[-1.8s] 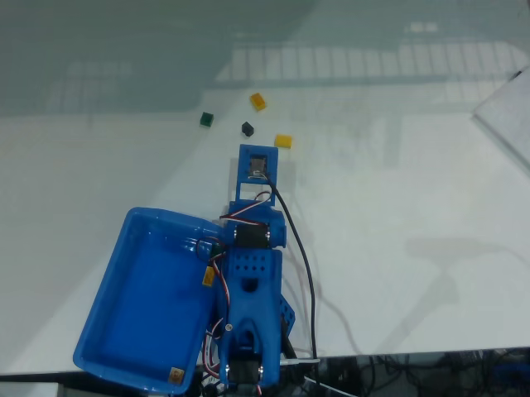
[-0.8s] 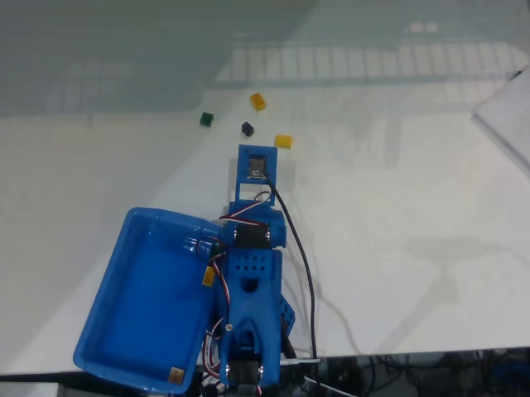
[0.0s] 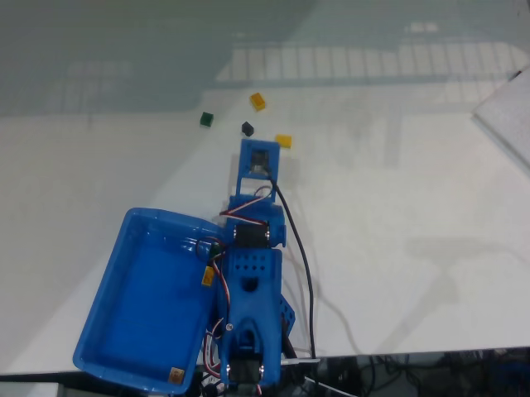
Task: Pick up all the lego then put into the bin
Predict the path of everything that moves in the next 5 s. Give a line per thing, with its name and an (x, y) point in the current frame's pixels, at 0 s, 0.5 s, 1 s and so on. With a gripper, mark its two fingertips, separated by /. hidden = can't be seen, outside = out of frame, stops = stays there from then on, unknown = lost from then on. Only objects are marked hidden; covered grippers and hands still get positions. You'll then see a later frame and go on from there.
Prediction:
yellow lego brick: (283, 141) hidden hidden hidden hidden hidden hidden hidden hidden (160, 290) (155, 290)
gripper: (260, 210)/(249, 208) (278, 180)/(250, 172) (299, 137)/(271, 129) (300, 141)/(274, 135) (295, 142)/(270, 136) (293, 142)/(271, 136) (293, 140)/(284, 137) (258, 103)/(247, 99) (149, 223)/(137, 227) (156, 261)/(139, 274) (166, 198)/(115, 212)

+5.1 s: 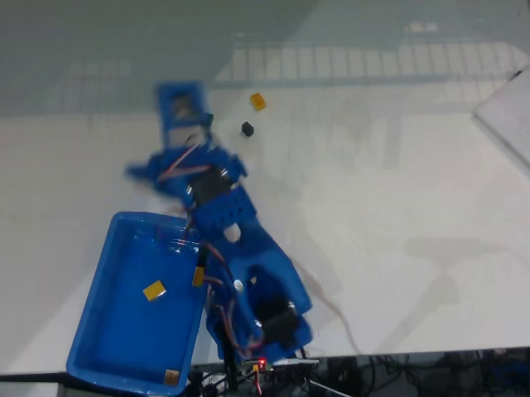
gripper: (181, 164)/(130, 167) (252, 120)/(219, 99) (269, 128)/(247, 108) (247, 125)/(226, 109) (250, 127)/(232, 113) (256, 131)/(239, 118) (255, 133)/(239, 120) (255, 135)/(242, 126) (254, 132)/(244, 126) (254, 133)/(249, 130) (216, 90)/(210, 86)

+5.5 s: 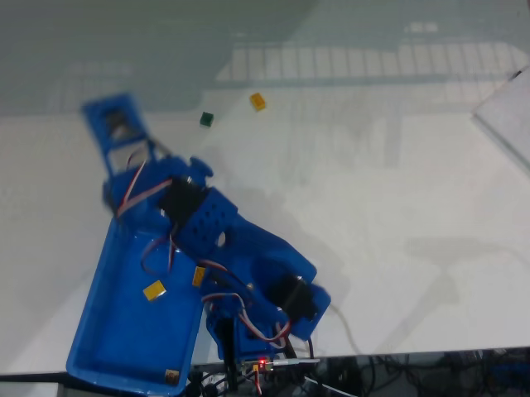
yellow lego brick: (154, 290) (154, 290) (142, 301) stops
gripper: (123, 184)/(116, 186) (143, 247)/(136, 255) (142, 234)/(108, 264) (186, 128)/(150, 116) (217, 120)/(188, 108) (216, 118)/(189, 107) (218, 121)/(193, 113) (219, 121)/(196, 113) (219, 121)/(204, 116) (219, 120)/(213, 119) (163, 107)/(156, 106)

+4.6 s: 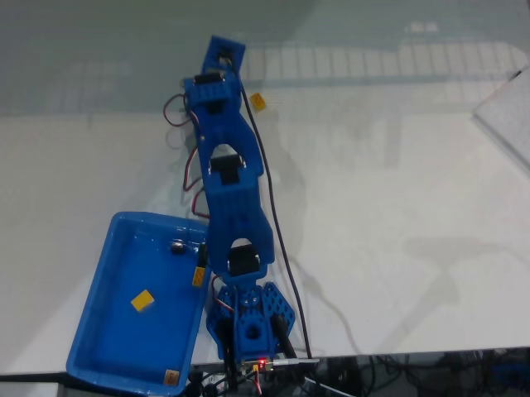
green lego brick: hidden hidden hidden (175, 285) (186, 284) stops
gripper: (216, 117)/(211, 115) (148, 140)/(141, 140) (148, 257)/(143, 262) (156, 259)/(127, 287) (218, 127)/(180, 117) (273, 98)/(238, 98) (278, 90)/(248, 97) (277, 90)/(251, 97) (275, 96)/(256, 101) (272, 99)/(267, 100) (232, 51)/(226, 50)

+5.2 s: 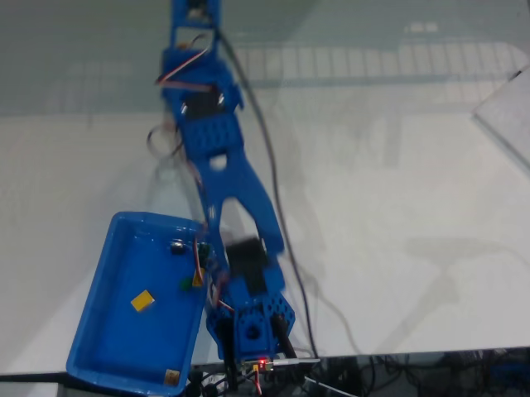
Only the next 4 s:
gripper: (188, 52)/(182, 51) (132, 227)/(125, 231) (143, 282)/(138, 288) (140, 277)/(108, 311) (177, 147)/(167, 150) (244, 148)/(244, 148) (257, 178)/(257, 178) (261, 220)/(261, 220) (261, 222)/(261, 222)

